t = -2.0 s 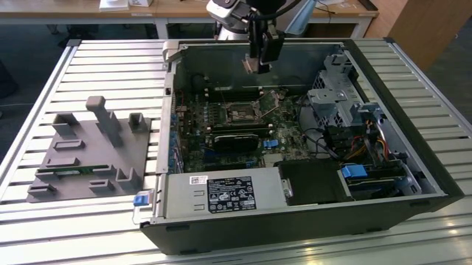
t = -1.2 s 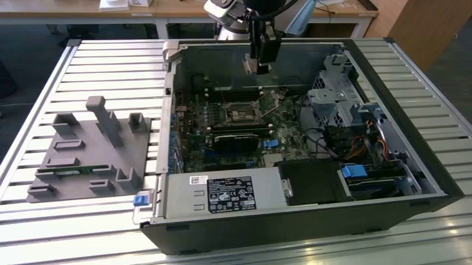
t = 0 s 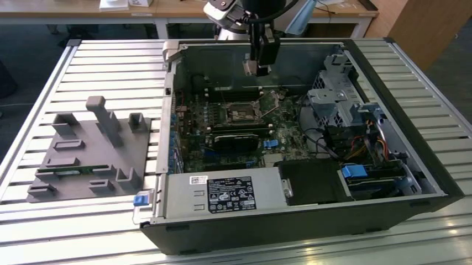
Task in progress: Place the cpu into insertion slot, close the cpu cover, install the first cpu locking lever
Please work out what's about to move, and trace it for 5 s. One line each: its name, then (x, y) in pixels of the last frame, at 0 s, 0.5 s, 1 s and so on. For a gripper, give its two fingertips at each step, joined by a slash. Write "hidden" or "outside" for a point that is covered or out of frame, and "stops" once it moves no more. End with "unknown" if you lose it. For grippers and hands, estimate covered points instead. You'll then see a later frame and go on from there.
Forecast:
silver square cpu chip: (256, 66) (256, 67) (256, 68) (256, 69) (256, 70) (256, 71) (255, 74) (255, 76) (254, 78) stops
gripper: (260, 81)/(256, 67) (260, 82)/(255, 68) (260, 83)/(255, 69) (260, 83)/(255, 69) (260, 84)/(255, 70) (260, 85)/(255, 71) (259, 87)/(255, 73) (259, 90)/(254, 76) (259, 92)/(254, 78) stops

